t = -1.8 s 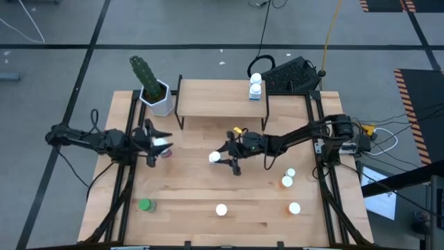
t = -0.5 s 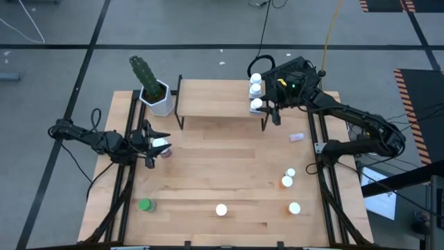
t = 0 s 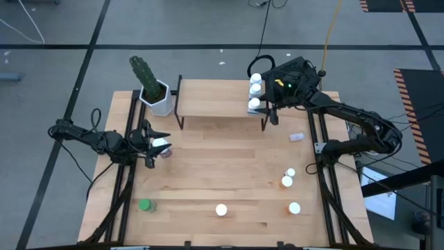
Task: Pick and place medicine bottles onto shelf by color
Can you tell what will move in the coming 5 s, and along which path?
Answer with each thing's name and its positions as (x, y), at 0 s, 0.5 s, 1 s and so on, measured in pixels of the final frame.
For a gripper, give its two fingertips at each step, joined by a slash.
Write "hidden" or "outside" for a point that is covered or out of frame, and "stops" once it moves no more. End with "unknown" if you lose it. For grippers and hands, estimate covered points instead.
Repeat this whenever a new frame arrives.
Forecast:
large white bottle with purple label: (162, 148) (162, 148) (162, 148) (162, 148) (162, 148) (162, 148) (162, 148) (162, 148) (163, 148) (176, 149) (197, 153)
robot's left gripper: (171, 135)/(172, 144) (171, 135)/(173, 144) (172, 135)/(173, 144) (170, 130)/(173, 138) (172, 126)/(177, 133) (175, 124)/(180, 132) (171, 131)/(179, 142) (161, 135)/(171, 145) (154, 140)/(162, 146) (171, 140)/(178, 148) (198, 146)/(203, 156)
robot's right gripper: (254, 109)/(255, 101) (255, 106)/(256, 97) (258, 106)/(259, 96) (257, 100)/(258, 89) (243, 123)/(241, 107) (228, 145)/(223, 128) (223, 143)/(220, 126) (223, 144)/(220, 128) (223, 145)/(220, 129) (223, 150)/(220, 134) (221, 155)/(219, 139)

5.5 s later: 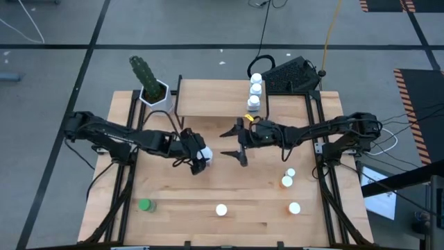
large white bottle with purple label: (205, 156) (205, 156) (205, 156) (207, 153) (215, 138) (223, 103) (229, 70) (234, 74) (236, 78) stops
robot's left gripper: (204, 143)/(209, 158) (184, 125)/(194, 140) (176, 137)/(187, 149) (178, 142)/(188, 153) stops
robot's right gripper: (220, 152)/(220, 136) (201, 158)/(201, 141) (201, 160)/(202, 146) (203, 157)/(203, 147) (216, 144)/(213, 133) (223, 102)/(221, 89) (230, 65)/(231, 53) (232, 71)/(232, 61) (235, 77)/(236, 68) stops

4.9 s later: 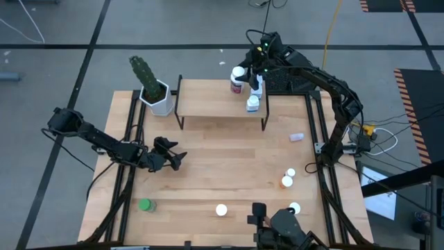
robot's right gripper: (235, 79)/(236, 68) (235, 78)/(236, 68) (235, 79)/(236, 67) (234, 78)/(235, 66) (233, 79)/(233, 66) (233, 78)/(233, 64) (232, 81)/(231, 66) (234, 89)/(231, 71) (229, 114)/(225, 96) (226, 129)/(223, 111) (224, 143)/(222, 127)

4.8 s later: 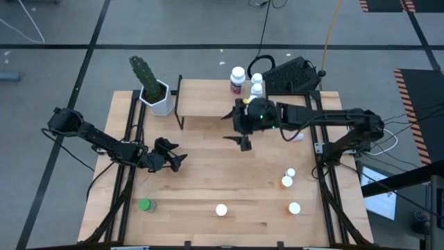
robot's right gripper: (223, 136)/(222, 119) (224, 147)/(222, 131) (227, 152)/(226, 136) (237, 155)/(236, 139) (259, 137)/(263, 121) (254, 124)/(257, 108) (248, 108)/(250, 92) (249, 98)/(251, 83) (243, 98)/(244, 84) (245, 105)/(246, 91) (246, 104)/(246, 94)

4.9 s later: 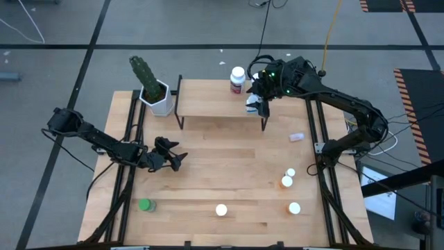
robot's left gripper: (179, 143)/(188, 153) (179, 143)/(188, 153) (179, 143)/(188, 153) (179, 143)/(188, 153) (186, 139)/(193, 152) (193, 141)/(199, 156) (167, 175)/(171, 183) (144, 202)/(150, 208) (142, 198)/(151, 208) (141, 198)/(152, 209) (147, 198)/(153, 206)
robot's right gripper: (246, 105)/(246, 93) (247, 102)/(248, 97) (251, 101)/(251, 96) (252, 101)/(253, 94) (256, 140)/(256, 128) (249, 164)/(249, 153) (246, 168)/(245, 157) (251, 170)/(249, 157) (249, 164)/(246, 149) stops

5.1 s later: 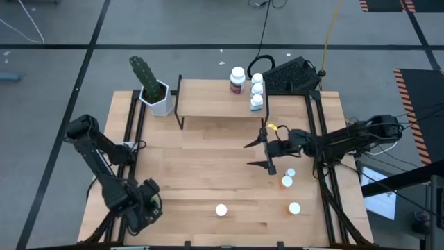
green-capped bottle: (153, 203) hidden hidden hidden (199, 165) (198, 167) (197, 169) (197, 170) (201, 157) (220, 121) (236, 95)
robot's left gripper: (151, 196)/(156, 203) (179, 167)/(184, 175) (196, 155)/(200, 165) (193, 153)/(198, 164) (185, 144)/(190, 153) stops
robot's right gripper: (247, 162)/(243, 147) (230, 165)/(227, 150) (225, 163)/(223, 149) (207, 170)/(203, 156) (198, 169)/(195, 156) (197, 169)/(194, 156) (196, 172)/(190, 160) (198, 177)/(191, 166) (197, 167)/(194, 159) (220, 112)/(226, 103) (233, 92)/(241, 87)

